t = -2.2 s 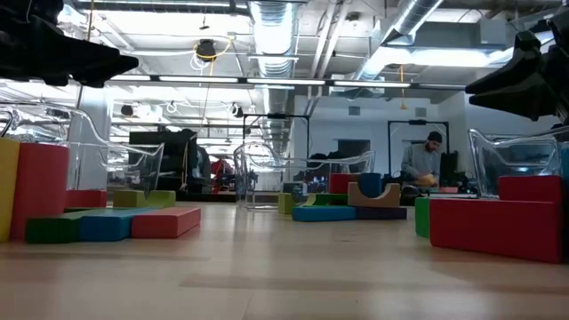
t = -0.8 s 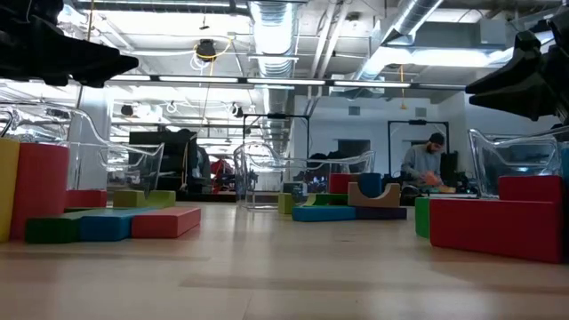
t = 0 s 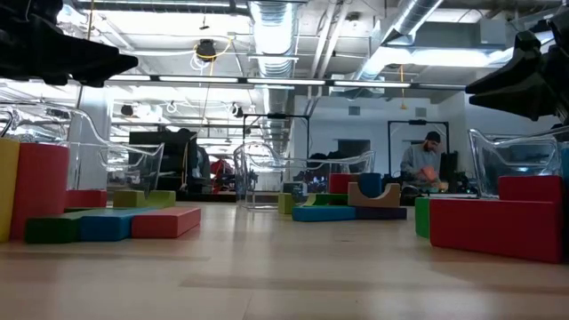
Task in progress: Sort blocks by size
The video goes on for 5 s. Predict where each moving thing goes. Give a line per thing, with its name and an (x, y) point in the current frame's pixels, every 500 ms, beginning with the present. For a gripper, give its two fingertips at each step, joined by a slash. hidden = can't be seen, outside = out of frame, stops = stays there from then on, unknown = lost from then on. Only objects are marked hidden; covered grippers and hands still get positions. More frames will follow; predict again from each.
robot's left gripper: (134, 64)/(117, 58) (134, 59)/(117, 47) (128, 7)/outside outside outside outside (220, 19)/(197, 6) (145, 102)/(102, 83) (78, 139)/(14, 123) (25, 129)/outside outside
robot's right gripper: (469, 98)/(465, 85) (469, 98)/(465, 85) (469, 98)/(465, 85) (468, 99)/(465, 85) (462, 97)/(461, 85) (462, 61)/(460, 68) (462, 51)/(459, 66) (465, 50)/(460, 65) (465, 53)/(460, 67) stops

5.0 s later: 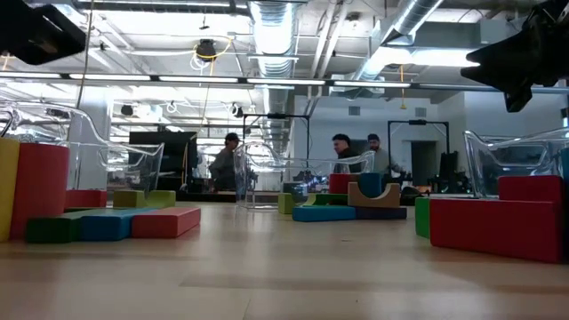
yellow cylinder block: (2, 189) (2, 189) (17, 190) (51, 191) (83, 191) (76, 192) (75, 192) (75, 192) (107, 123) (222, 31) (271, 29)
flat red rectangular block: (167, 222) (167, 222) (177, 222) (196, 222) (216, 222) stops
red cylinder block: (39, 191) (39, 191) (67, 190) (103, 189) (129, 189) stops
flat blue rectangular block: (119, 224) (119, 224) (132, 225) (151, 225) (167, 224) stops
flat dark green rectangular block: (68, 226) (68, 226) (85, 226) (107, 226) (124, 226) stops
robot's left gripper: outside outside outside (78, 195)/(29, 198) (81, 194)/(29, 192) (102, 189)/(33, 185) (107, 183)/(54, 181) (104, 181)/(64, 180) (138, 106)/(104, 100) (237, 25)/(225, 22) (280, 35)/(276, 36)
robot's right gripper: (465, 55)/(460, 69) (466, 62)/(461, 76) (466, 68)/(461, 81) (466, 68)/(461, 82) (467, 69)/(461, 82) (467, 69)/(461, 83) (467, 70)/(461, 83) (467, 70)/(461, 84) (467, 73)/(462, 87) (476, 32)/(465, 49) outside

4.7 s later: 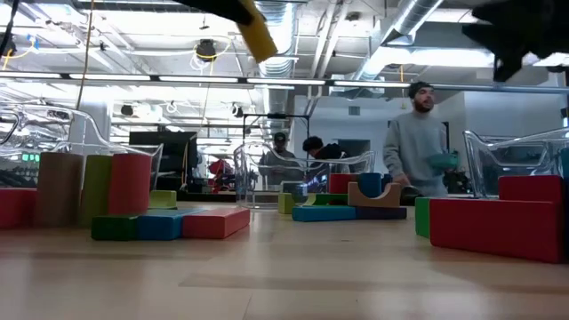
yellow cylinder block: (253, 28) (283, 30) (277, 3) (275, 95) (273, 188) (276, 197) stops
robot's left gripper: (264, 25)/(256, 25) (288, 24)/(284, 25) (278, 3)/(275, 1) (274, 111)/(273, 111) (277, 154)/(275, 154) (262, 95)/(254, 87) (204, 106)/(178, 90) (174, 116)/(135, 101) (213, 168)/(176, 168) (244, 188)/(214, 194) (241, 216)/(202, 225)
robot's right gripper: (470, 8)/(459, 24) outside outside outside outside/(381, 1) outside/(395, 3) outside/(418, 17) (436, 0)/(419, 19) (441, 12)/(421, 31) (456, 10)/(431, 32) (446, 26)/(424, 45)

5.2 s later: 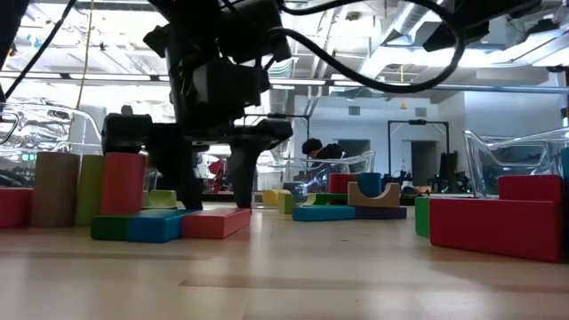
flat red rectangular block: (216, 222) (223, 222) (230, 223) (235, 223) (235, 223) (235, 223) (256, 224) (259, 214) (258, 214) (270, 213) (299, 136)
red cylinder block: (123, 189) (123, 189) (123, 189) (123, 189) (123, 189) (123, 189) (123, 189) (62, 190) stops
robot's left gripper: (246, 219)/(207, 228) (260, 210)/(220, 221) (258, 206)/(219, 218) (263, 196)/(221, 210) (256, 192)/(208, 205) (273, 194)/(224, 209) (294, 194)/(247, 208) (276, 210)/(238, 221) (268, 213)/(242, 219) (263, 214)/(253, 216) (288, 149)/(282, 151)
robot's right gripper: (444, 29)/(422, 48) (441, 28)/(420, 48) (434, 32)/(416, 51) (432, 31)/(414, 50) (427, 25)/(410, 45) (415, 28)/(402, 47) (416, 29)/(402, 48) (417, 29)/(403, 48) (418, 30)/(404, 49) (419, 29)/(405, 48) (416, 39)/(407, 53)

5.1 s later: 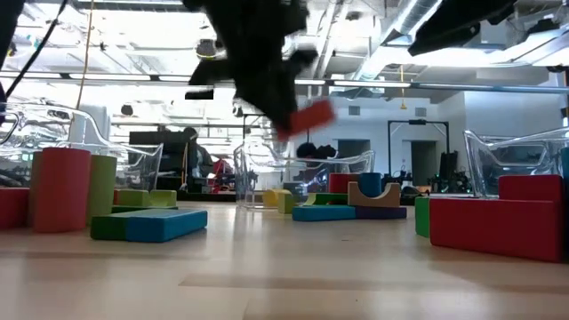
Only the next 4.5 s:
flat red rectangular block: (305, 120) (325, 32) (329, 27) (330, 28) (342, 30) (411, 49) (518, 81) hidden hidden hidden
robot's left gripper: (296, 120)/(291, 122) (317, 48)/(313, 47) (322, 45)/(319, 44) (323, 45)/(320, 44) (319, 53)/(314, 51) (298, 49)/(289, 48) (240, 74)/(223, 67) (239, 85)/(216, 78) (242, 82)/(219, 75) (239, 85)/(215, 78)
robot's right gripper: (415, 36)/(407, 50) (375, 10)/(370, 22) (333, 13)/(338, 20) (337, 13)/(340, 16) (343, 14)/(345, 16) (403, 7)/(402, 10) (529, 51)/(521, 57) outside outside outside

